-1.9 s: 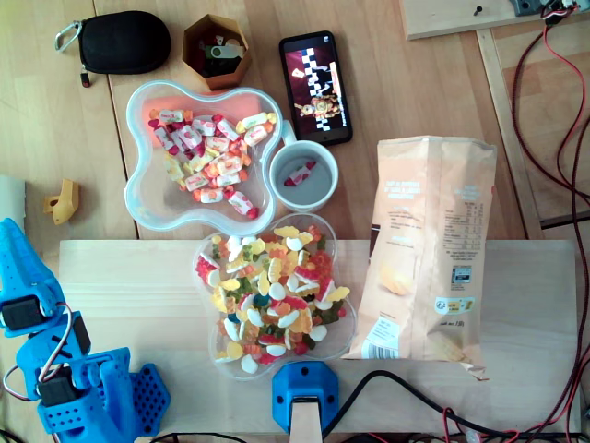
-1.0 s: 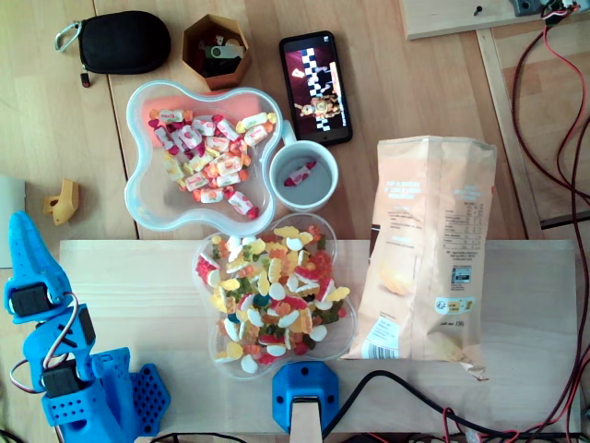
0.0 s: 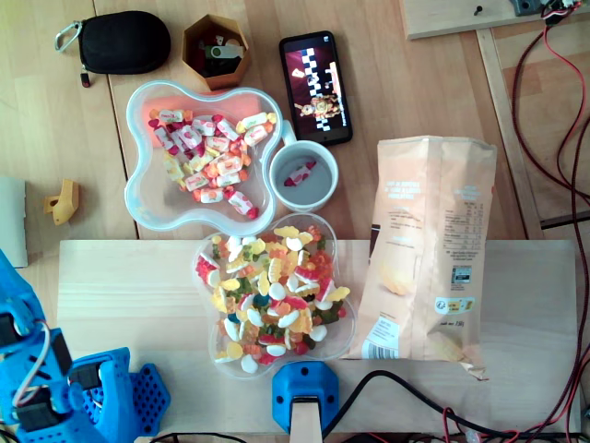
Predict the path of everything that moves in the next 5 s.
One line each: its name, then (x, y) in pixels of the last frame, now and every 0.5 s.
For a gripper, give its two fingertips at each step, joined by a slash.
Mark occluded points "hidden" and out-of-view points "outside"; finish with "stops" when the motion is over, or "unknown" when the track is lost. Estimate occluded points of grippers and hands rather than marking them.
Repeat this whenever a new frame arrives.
gripper: outside outside (74, 235)/(71, 227) (119, 240)/(119, 231) (174, 252)/(178, 244) (189, 245)/(195, 238) (198, 224)/(210, 210) (178, 218)/(193, 199) (200, 221)/(217, 205) (210, 203)/(225, 186) (204, 223)/(220, 206)

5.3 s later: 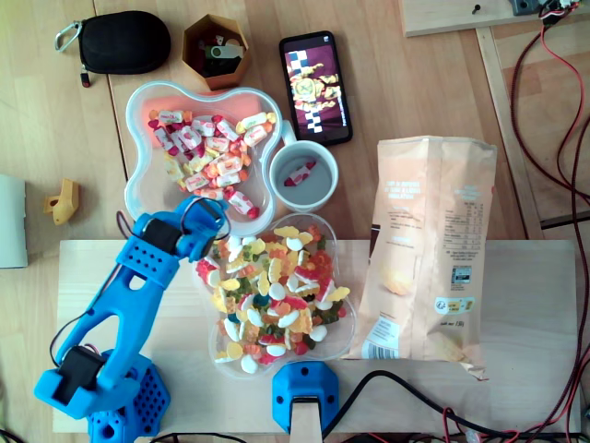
gripper: (208, 225)/(223, 208) (224, 203)/(239, 186) (229, 204)/(244, 187) (229, 209)/(244, 193) (229, 211)/(244, 194) (230, 209)/(245, 193) (231, 209)/(245, 193) (232, 207)/(247, 191) (232, 206)/(239, 198) stops

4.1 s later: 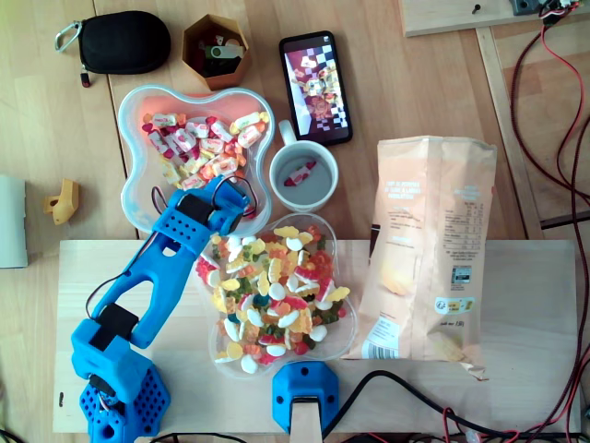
red and white wrapped candy: (237, 203) (238, 201) (238, 200) (239, 198) (236, 203) (236, 199) (243, 179) (242, 178) (260, 177) (277, 175) (282, 172)
gripper: (232, 206)/(239, 199) (232, 205)/(238, 199) (234, 206)/(239, 201) (237, 199)/(242, 193) (236, 198)/(242, 193) (230, 202)/(236, 196) (238, 182)/(243, 176) (233, 183)/(238, 178) (261, 182)/(266, 177) (268, 172)/(273, 167) (282, 159)/(287, 154)

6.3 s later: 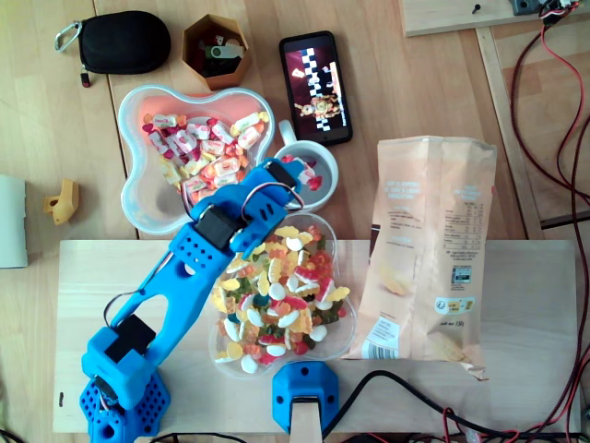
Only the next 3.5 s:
red and white wrapped candy: (301, 172) (311, 179) stops
gripper: (295, 170)/(300, 165) (295, 171)/(309, 156) (270, 152)/(284, 132) (120, 89)/(118, 62) outside outside (1, 409)/outside (36, 349)/(22, 350)

